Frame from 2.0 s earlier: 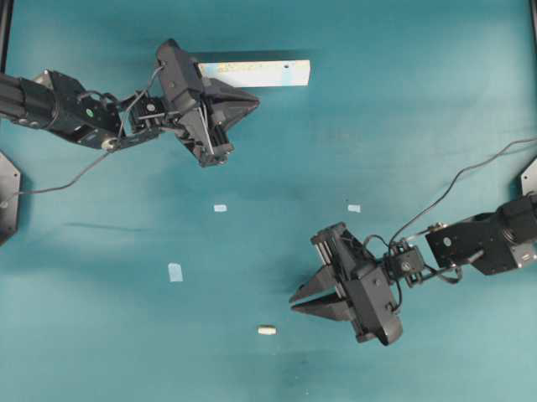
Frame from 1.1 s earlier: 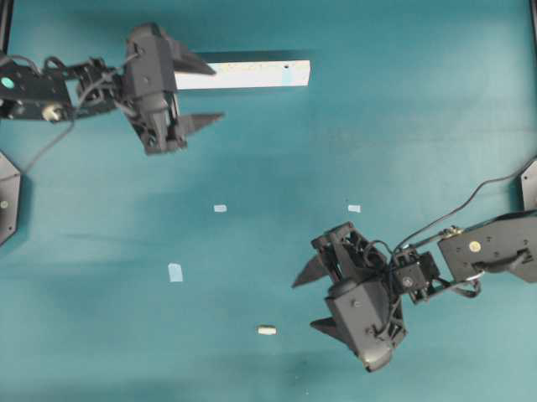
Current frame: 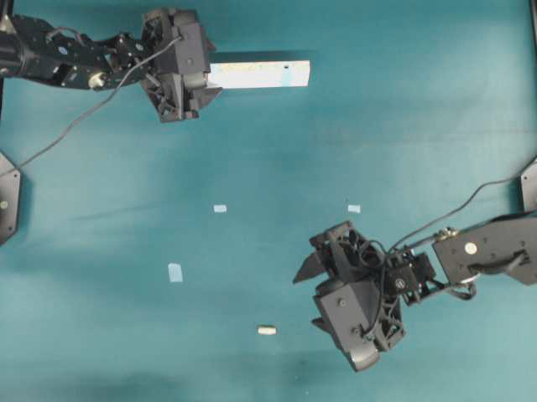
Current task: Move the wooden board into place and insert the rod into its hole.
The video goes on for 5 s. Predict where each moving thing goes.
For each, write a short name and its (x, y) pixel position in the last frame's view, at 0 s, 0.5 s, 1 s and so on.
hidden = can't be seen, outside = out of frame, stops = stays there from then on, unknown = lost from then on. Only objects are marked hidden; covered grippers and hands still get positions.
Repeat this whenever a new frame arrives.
white wooden board with holes: (233, 75) (233, 75) (233, 75) (238, 75) (262, 114) (297, 171) (296, 186) (291, 192) (287, 196) (288, 198) (292, 198)
robot's left gripper: (214, 65) (214, 68) (223, 77) (225, 77) (244, 118) (278, 175) (276, 190) (268, 198) (268, 198) (272, 201) (274, 201)

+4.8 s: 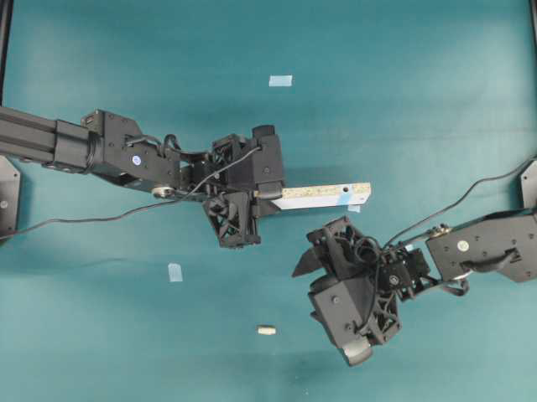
robot's left gripper: (274, 201) (272, 201) (271, 200) (247, 195) (219, 197) (226, 194) (225, 194) stops
robot's right gripper: (307, 300) (307, 300) (307, 300) (293, 309) (250, 334) (252, 331) (252, 331) (250, 329) (248, 327) (249, 328) (247, 333)

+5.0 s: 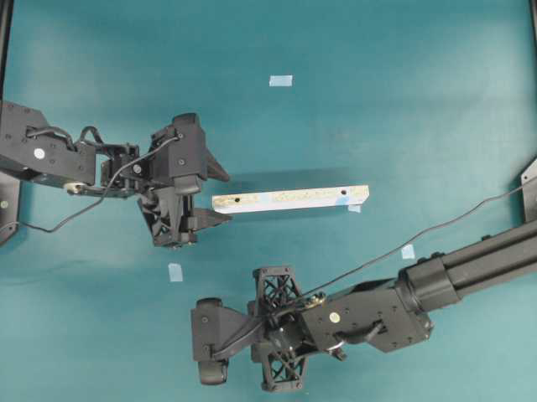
short wooden rod: hidden hidden hidden hidden (227, 270) (268, 236) (287, 210) (307, 200) (325, 193) (338, 179) (338, 186)
robot's left gripper: (221, 196) (221, 196) (221, 196) (221, 196) (221, 196) (221, 196) (242, 201) (254, 204) (260, 199) stops
robot's right gripper: (247, 333) (248, 333) (249, 330) (226, 304) (228, 269) (280, 223) (297, 198) (325, 190) (341, 187) (355, 170) (351, 181)

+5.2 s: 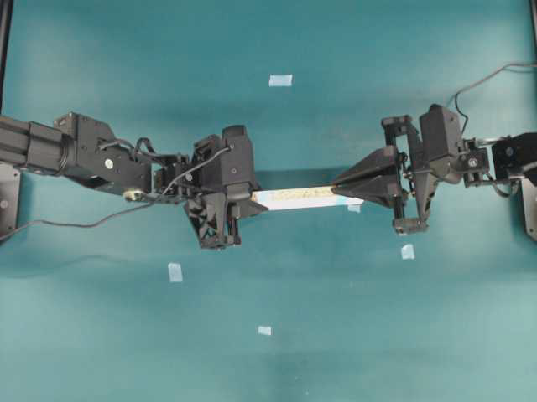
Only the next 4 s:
short wooden rod: (334, 187) (335, 187) (340, 187) (346, 187) (346, 187) (341, 189) stops
robot's right gripper: (349, 182) (349, 182) (355, 185) (365, 188) (363, 189) (361, 195) (356, 194) (356, 196) unknown

